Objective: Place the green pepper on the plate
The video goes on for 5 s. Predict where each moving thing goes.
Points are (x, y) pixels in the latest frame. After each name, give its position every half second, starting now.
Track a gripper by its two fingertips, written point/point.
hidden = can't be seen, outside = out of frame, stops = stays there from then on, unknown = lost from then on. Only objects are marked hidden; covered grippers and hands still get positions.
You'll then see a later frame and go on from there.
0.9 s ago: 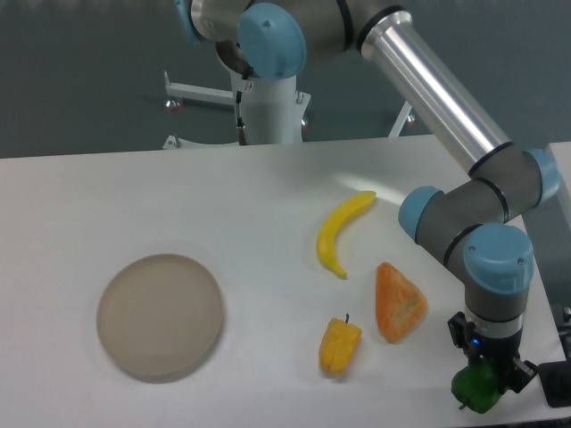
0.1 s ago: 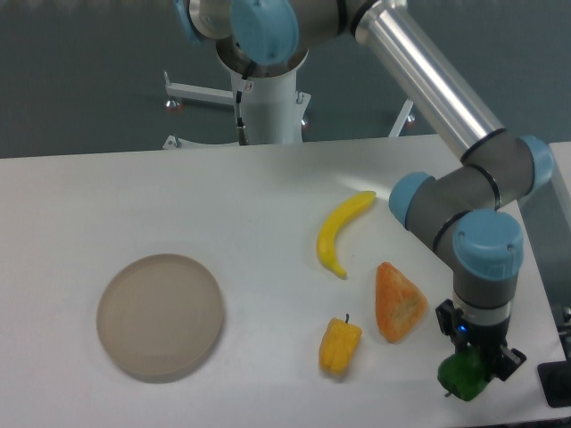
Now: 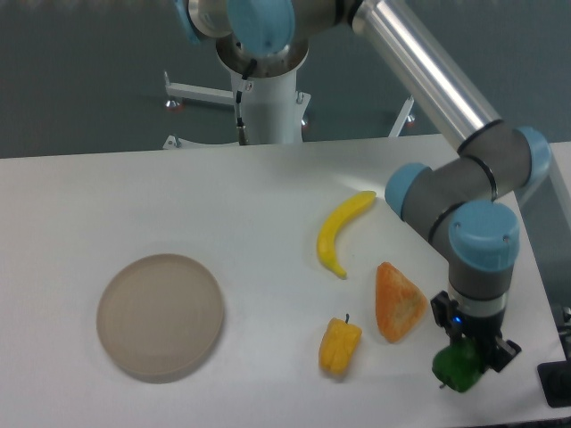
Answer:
green pepper: (459, 365) (379, 324) (267, 311) (195, 307) (173, 314) (170, 317) (167, 319) (168, 319) stops
gripper: (482, 366)/(464, 352) (402, 316)/(384, 305) (281, 304)/(262, 295) (205, 300)/(187, 293) (188, 310)/(168, 304) (184, 311)/(165, 305) (184, 312)/(162, 305) (193, 316)/(151, 302) (195, 315)/(148, 300) (278, 311)/(227, 298) (371, 311)/(323, 289)

